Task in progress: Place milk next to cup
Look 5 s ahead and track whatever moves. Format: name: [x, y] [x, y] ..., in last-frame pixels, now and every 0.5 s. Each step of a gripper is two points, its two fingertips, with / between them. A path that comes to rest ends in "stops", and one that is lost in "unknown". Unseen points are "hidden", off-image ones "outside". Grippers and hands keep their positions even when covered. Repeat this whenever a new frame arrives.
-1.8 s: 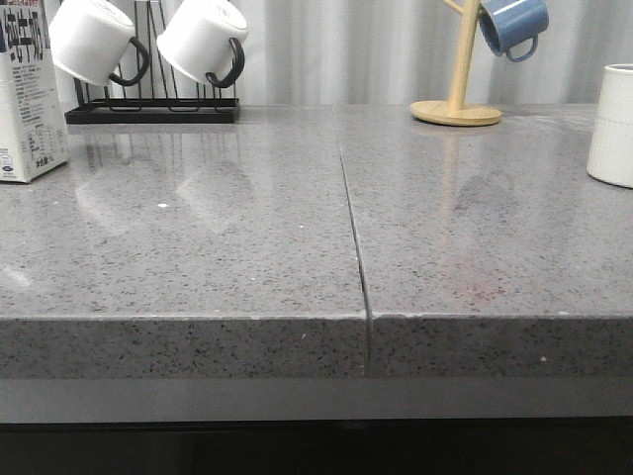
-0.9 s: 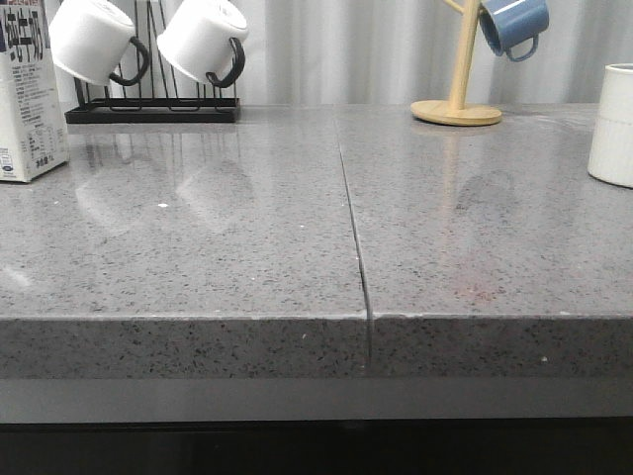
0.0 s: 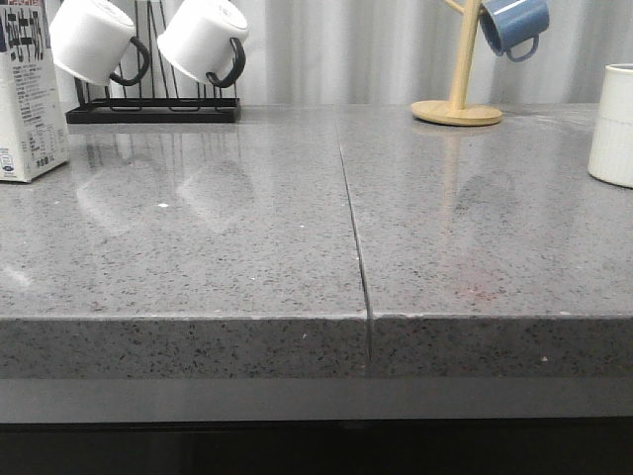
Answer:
cream HOME mug: [629, 127] [629, 127] [629, 127] [629, 127] [629, 127] [601, 108] [574, 89] [515, 77] [455, 102] [395, 127] [371, 137]
robot's right gripper: outside outside outside outside outside outside outside [570, 72]/[574, 71] [430, 107]/[433, 107] [415, 122]/[418, 122] [406, 131]/[427, 129]

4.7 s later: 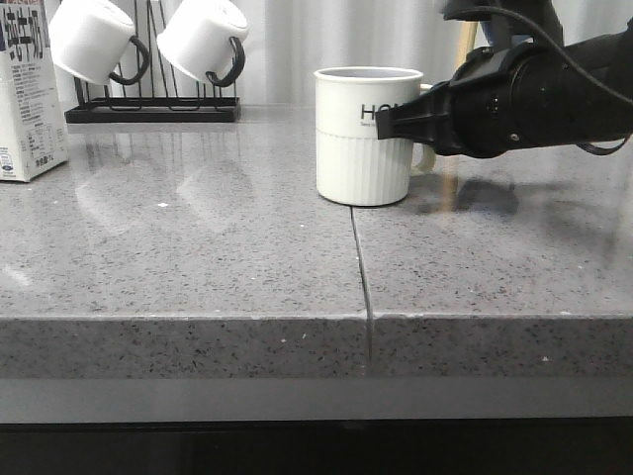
robot's left gripper: outside outside outside outside outside outside outside outside outside outside outside/[27, 29]
robot's right gripper: [413, 129]/[421, 128] [411, 139]/[432, 137] [458, 129]/[481, 127] [591, 51]/[591, 51] outside outside stops

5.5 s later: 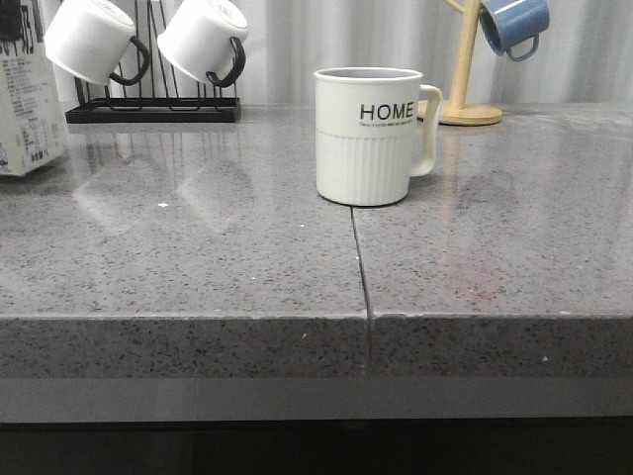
blue and white milk carton: [12, 76] [112, 58] [209, 66] [249, 88] [252, 91] [254, 93] stops
robot's left gripper: outside/[22, 30] outside outside [247, 20]/[297, 16] [233, 22]/[307, 13] outside outside outside stops

